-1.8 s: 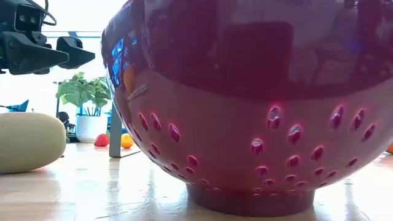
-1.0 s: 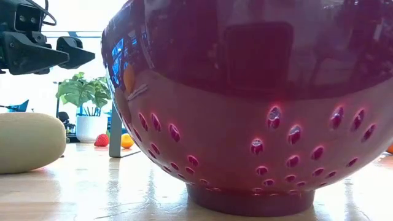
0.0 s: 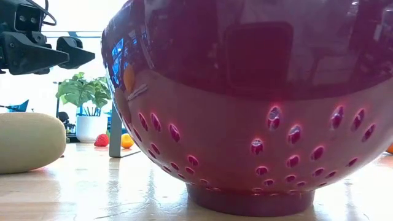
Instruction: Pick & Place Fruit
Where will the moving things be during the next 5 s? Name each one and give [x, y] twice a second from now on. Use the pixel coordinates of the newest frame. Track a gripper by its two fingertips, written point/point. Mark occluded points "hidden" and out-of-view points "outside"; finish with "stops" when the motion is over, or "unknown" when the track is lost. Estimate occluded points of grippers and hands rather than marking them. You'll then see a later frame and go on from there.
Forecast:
purple colander: [261, 92] [261, 92] [261, 92] [261, 92] [261, 92] [261, 92] [260, 92] [258, 91] [290, 80] [306, 44] [286, 3]
robot's right gripper: outside outside outside [284, 10]/[284, 10] [291, 25]/[299, 38] [302, 55]/[313, 68] [305, 86]/[315, 94] [307, 98]/[314, 103] [312, 101]/[312, 102] [310, 85]/[310, 85] [291, 7]/[291, 8]

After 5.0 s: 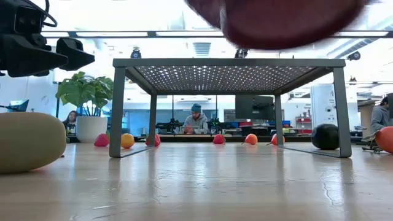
purple colander: [286, 3] [264, 0] [253, 3] [253, 27] [253, 33] [257, 42] [260, 46] stops
robot's right gripper: [291, 7]/[291, 8] outside [264, 21]/[264, 21] [263, 41]/[263, 41] [260, 43]/[260, 43] [269, 61]/[269, 61] [267, 60]/[267, 60] [270, 61]/[270, 61] [268, 60]/[270, 62] [264, 53]/[268, 58] [262, 35]/[268, 43]

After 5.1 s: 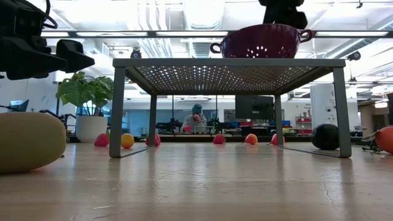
robot's right gripper: [265, 31]/[270, 38] [290, 18]/[293, 23] [298, 10]/[299, 11] [292, 11]/[294, 12] [283, 15]/[287, 18] [280, 30]/[287, 32] [277, 44]/[287, 46] [285, 35]/[296, 40] [276, 5]/[287, 6] [272, 28]/[281, 29] [296, 62]/[304, 61]

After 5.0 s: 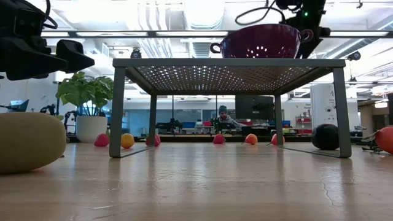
robot's right gripper: [296, 62]/[304, 61] [298, 72]/[305, 70] [315, 91]/[321, 89] [330, 112]/[335, 109] [331, 123]/[337, 120] [328, 128]/[334, 125] [332, 141]/[338, 137] [333, 141]/[338, 138] [333, 142]/[338, 138] [333, 142]/[338, 140] [331, 143]/[336, 141]

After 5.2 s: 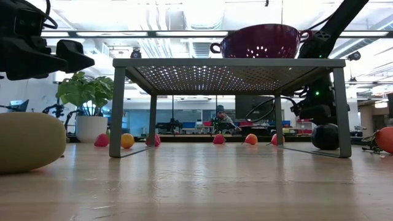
robot's right gripper: [331, 143]/[335, 141] [331, 143]/[334, 142] [331, 143]/[334, 141] [331, 142]/[334, 141] [331, 141]/[334, 139] [329, 137]/[332, 136] [332, 143]/[335, 141] [332, 142]/[335, 141] [326, 127]/[329, 126] [297, 86]/[300, 86] [269, 32]/[271, 37]

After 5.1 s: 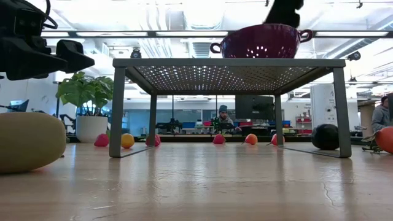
robot's right gripper: [265, 25]/[266, 30] [254, 19]/[254, 26] [248, 34]/[248, 40] [251, 35]/[250, 41] [261, 52]/[260, 57] [262, 53]/[261, 60] [261, 43]/[259, 51] [262, 32]/[261, 38] [279, 25]/[279, 27] [309, 24]/[309, 25] [345, 54]/[345, 54]

